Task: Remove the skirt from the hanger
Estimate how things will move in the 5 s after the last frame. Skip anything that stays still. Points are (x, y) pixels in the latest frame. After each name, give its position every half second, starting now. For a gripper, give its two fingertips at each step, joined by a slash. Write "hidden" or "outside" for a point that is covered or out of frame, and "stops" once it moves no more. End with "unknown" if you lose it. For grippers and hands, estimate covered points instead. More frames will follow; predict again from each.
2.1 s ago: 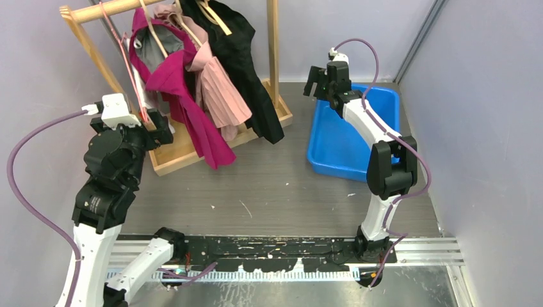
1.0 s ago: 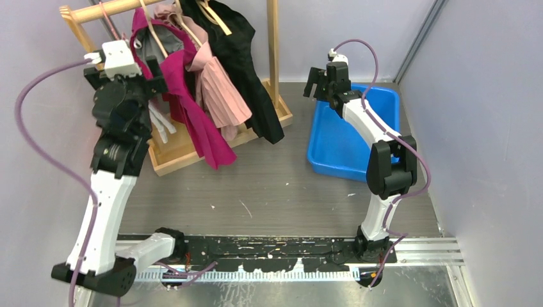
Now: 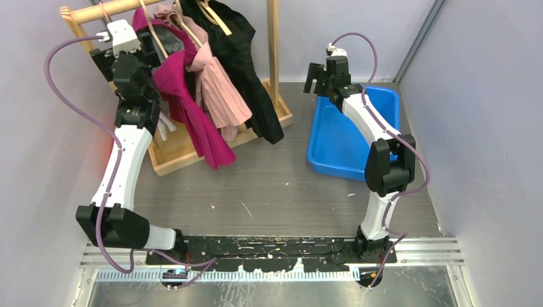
white skirt: (149, 97) (147, 96) (142, 87) (142, 89) (139, 101) (131, 113) (144, 131) (161, 151) (187, 166) (194, 142) (195, 140)
pink wire hanger: (129, 66) (129, 66) (126, 62) (125, 60) (116, 61) (105, 63) (129, 83) (158, 106) (177, 123) (180, 108) (181, 103)
robot's left gripper: (106, 56)/(138, 45) (103, 41)/(136, 31) (105, 52)/(131, 43) (118, 51)/(129, 47) (117, 50)/(128, 46) (82, 46)/(96, 42) (104, 81)/(118, 77) (143, 99)/(155, 99) (157, 112)/(167, 115) (152, 91)/(162, 94) (155, 83)/(164, 86)
robot's right gripper: (306, 86)/(326, 89) (306, 87)/(326, 89) (306, 88)/(326, 90) (306, 88)/(326, 90) (305, 88)/(326, 90) (303, 91)/(323, 93) (299, 96)/(317, 96) (280, 92)/(296, 87) (253, 114)/(269, 103) (267, 127)/(281, 110) (252, 130)/(263, 115)

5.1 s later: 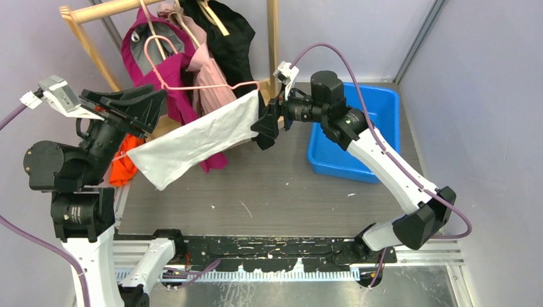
white skirt: (195, 139) (197, 139) (199, 141) (260, 116) (331, 86) (343, 88) (343, 98) (343, 107) (343, 117) (344, 126) (344, 129)
pink wire hanger: (181, 102) (182, 102) (185, 103) (243, 100) (311, 96) (315, 104) (306, 114) (297, 125) (288, 136) (279, 146) (276, 151)
robot's left gripper: (155, 83)/(164, 86) (157, 83)/(167, 86) (161, 85)/(170, 87) (165, 90)/(175, 90) (167, 94)/(167, 94) (174, 100)/(174, 100) (205, 113)/(205, 113) (210, 124)/(213, 124) (219, 129)/(225, 131) (232, 139)/(240, 143) (226, 142)/(234, 146)
robot's right gripper: (251, 128)/(261, 112) (249, 125)/(257, 111) (252, 120)/(252, 120) (262, 102)/(262, 102) (324, 49)/(325, 49) (323, 42)/(324, 42) (327, 36)/(327, 36) (372, 34)/(372, 34) (347, 102)/(356, 106) (336, 91)/(351, 95) (282, 134)/(296, 133)

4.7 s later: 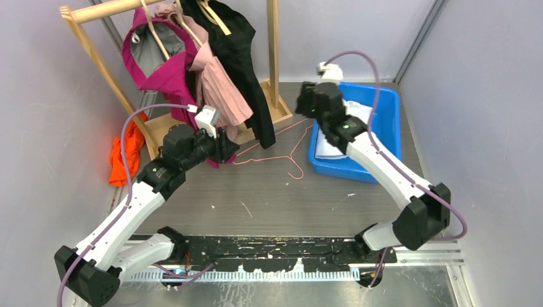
pink wire hanger: (276, 150) (275, 151) (275, 153) (275, 154) (274, 155) (274, 156) (274, 158) (274, 159) stops
robot's left gripper: (231, 142)/(239, 145) (224, 143)/(233, 146) (223, 145)/(231, 148) (224, 146)/(232, 149) (224, 147)/(232, 149) (222, 146)/(231, 149) (217, 146)/(226, 149) (217, 148)/(225, 150) (224, 153)/(233, 156) stops
robot's right gripper: (300, 99)/(315, 101) (280, 142)/(293, 140) (279, 167)/(290, 165) (281, 158)/(292, 155) (287, 162)/(297, 159) (288, 161)/(298, 159) (289, 164)/(292, 163) (286, 172)/(286, 172) (279, 176)/(280, 176) (283, 175)/(288, 173) (285, 180)/(290, 178)

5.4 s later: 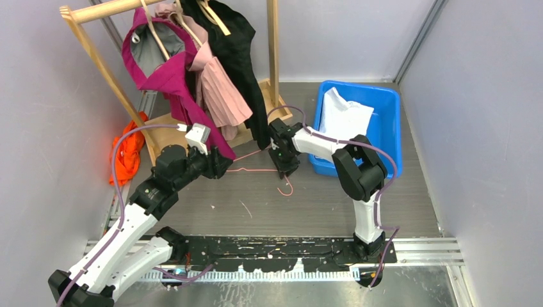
robot's right gripper: (281, 178)/(287, 176) (281, 173)/(284, 172) (282, 174)/(282, 174) (276, 171)/(277, 170) (277, 174)/(285, 168) (271, 173)/(278, 167) (271, 174)/(277, 169) (274, 173)/(274, 173) (266, 184)/(266, 184) (275, 177)/(279, 172) (273, 170)/(278, 162)

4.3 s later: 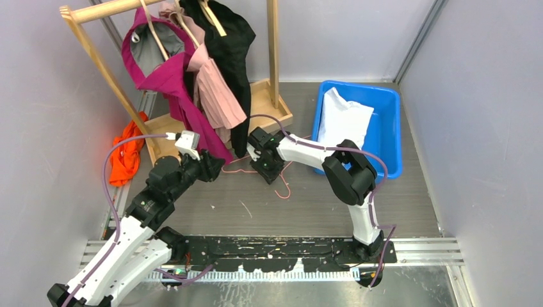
pink wire hanger: (271, 165) (270, 166) (270, 168) (269, 169) (269, 171) (269, 172) (268, 174) (268, 175) (268, 177) stops
robot's left gripper: (215, 156)/(224, 159) (216, 159)/(225, 161) (215, 160)/(224, 162) (214, 159)/(223, 161) (213, 159)/(222, 161) (211, 158)/(220, 160) (211, 158)/(220, 160) (211, 158)/(219, 160) (211, 159)/(220, 161) (224, 172)/(234, 174) (238, 185)/(250, 192)
robot's right gripper: (269, 183)/(273, 179) (271, 167)/(276, 159) (272, 175)/(277, 167) (272, 178)/(278, 170) (274, 176)/(278, 170) (275, 174)/(275, 174) (258, 191)/(258, 191) (255, 185)/(255, 185) (265, 168)/(265, 167) (281, 155)/(288, 149) (282, 147)/(290, 142)

